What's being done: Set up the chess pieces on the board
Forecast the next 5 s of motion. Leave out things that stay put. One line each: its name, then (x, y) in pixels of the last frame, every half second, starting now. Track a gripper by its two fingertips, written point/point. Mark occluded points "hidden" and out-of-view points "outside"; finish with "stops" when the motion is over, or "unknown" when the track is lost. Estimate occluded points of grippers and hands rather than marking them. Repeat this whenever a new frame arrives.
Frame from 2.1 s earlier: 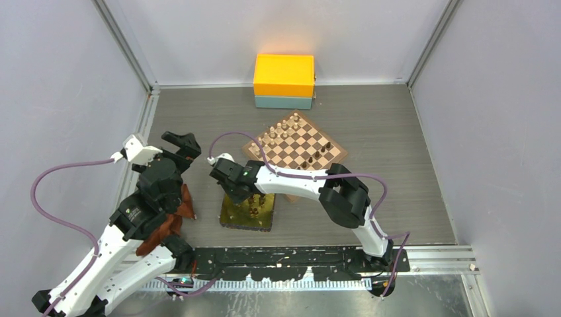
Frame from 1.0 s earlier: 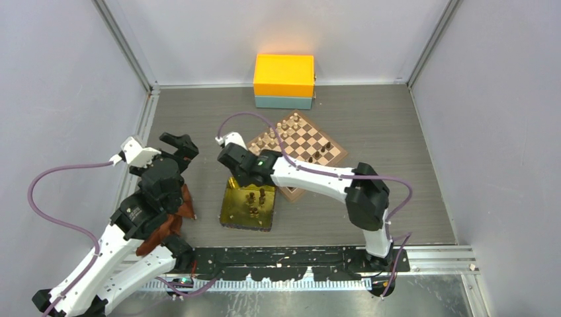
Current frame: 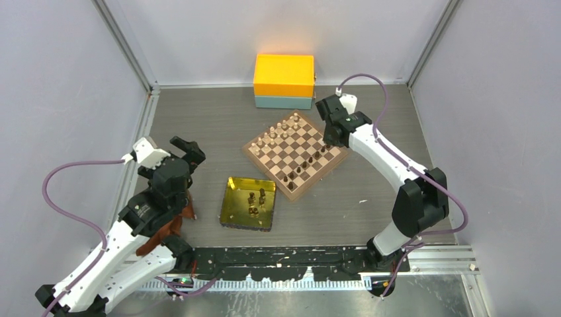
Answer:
robot's right gripper: (334, 141)/(335, 141) (337, 144)/(338, 145) (335, 148)/(336, 148) (335, 147)/(336, 147) (333, 146)/(336, 148) (333, 146)/(337, 148) (333, 143)/(337, 144) (302, 146)/(306, 146) (271, 167)/(275, 167) (259, 181)/(262, 180) (252, 189)/(255, 188)

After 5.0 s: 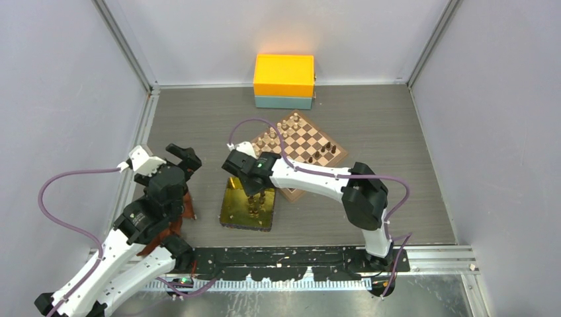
robot's right gripper: (252, 190)/(255, 189) (251, 193)/(255, 192) (250, 194)/(254, 192) (249, 195)/(254, 192) (250, 194)/(254, 192) (251, 194)/(253, 193) (251, 193)/(252, 192) (252, 190)/(253, 189) (252, 185)/(253, 184) (270, 161)/(271, 160) (315, 149)/(316, 149)

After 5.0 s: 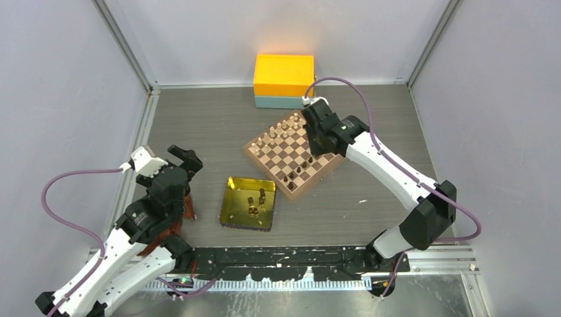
robot's right gripper: (317, 149)/(318, 149) (329, 153)/(331, 153) (328, 151)/(329, 151) (328, 148)/(329, 148) (331, 149)/(332, 149) (328, 150)/(329, 150) stops

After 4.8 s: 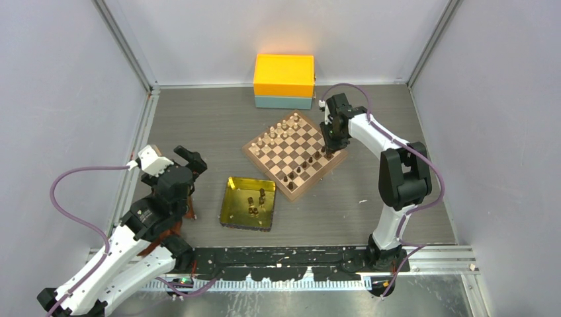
robot's right gripper: (328, 152)/(332, 151) (328, 151)/(332, 150) (314, 144)/(319, 142) (275, 150)/(298, 142) (252, 176)/(272, 166) (247, 196)/(259, 189) (253, 192)/(262, 187) (257, 187)/(265, 184) (258, 189)/(265, 186) (257, 190)/(263, 188) (252, 205)/(259, 201)

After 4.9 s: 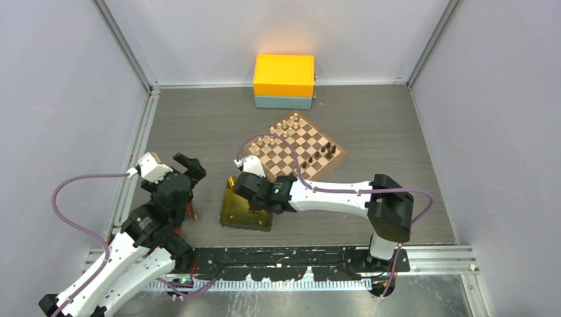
robot's right gripper: (254, 201)/(260, 198) (254, 214)/(263, 209) (254, 216)/(262, 210) (253, 215)/(261, 209) (253, 214)/(260, 209) (255, 212)/(259, 209) (255, 212)/(258, 209) (256, 212)/(258, 210) (256, 210)/(259, 207) (256, 206)/(258, 203) (267, 190)/(270, 188)

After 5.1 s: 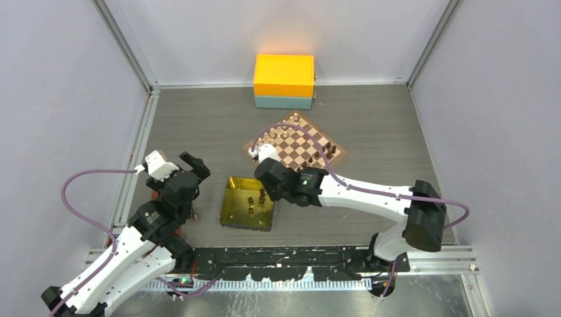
robot's right gripper: (270, 187)/(273, 185) (306, 160)/(310, 159) (317, 158)/(321, 158) (322, 158)/(325, 159) (322, 158)/(325, 159) (322, 160)/(325, 160) (322, 159)/(325, 160) (321, 159)/(325, 160) (320, 159)/(326, 160) (319, 158)/(324, 158) (284, 176)/(290, 175)

